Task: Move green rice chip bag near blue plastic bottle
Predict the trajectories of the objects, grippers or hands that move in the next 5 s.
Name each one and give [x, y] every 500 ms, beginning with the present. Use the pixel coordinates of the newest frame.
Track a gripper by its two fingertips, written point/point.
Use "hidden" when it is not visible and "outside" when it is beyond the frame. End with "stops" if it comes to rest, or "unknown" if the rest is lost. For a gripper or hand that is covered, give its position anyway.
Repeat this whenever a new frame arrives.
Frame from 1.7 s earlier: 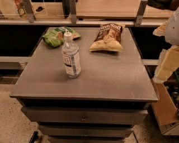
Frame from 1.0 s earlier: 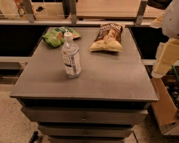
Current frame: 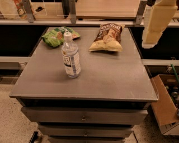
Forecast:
robot gripper: [147, 47]/[145, 0] [147, 37]/[145, 0] [143, 34]/[141, 0] [137, 33]/[134, 0] [131, 33]/[126, 0] [116, 39]/[110, 0] [101, 44]/[94, 0] [96, 42]/[88, 1] [92, 41]/[84, 1] [87, 39]/[79, 1] [81, 35]/[71, 0]

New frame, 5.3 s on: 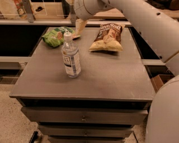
robot gripper: [77, 35]/[66, 0] [74, 38]/[60, 1] [72, 40]/[56, 4] [71, 38]/[52, 6] [69, 37]/[48, 9] [70, 39]/[48, 14] [71, 41]/[49, 18] [69, 40]/[51, 24] [61, 38]/[55, 33] [60, 37]/[56, 34] [63, 34]/[60, 32]

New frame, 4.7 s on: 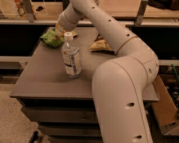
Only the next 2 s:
robot gripper: [59, 36]/[56, 34] [65, 33]/[62, 31] [66, 33]/[63, 30] [66, 33]/[63, 30] [67, 34]/[63, 31]

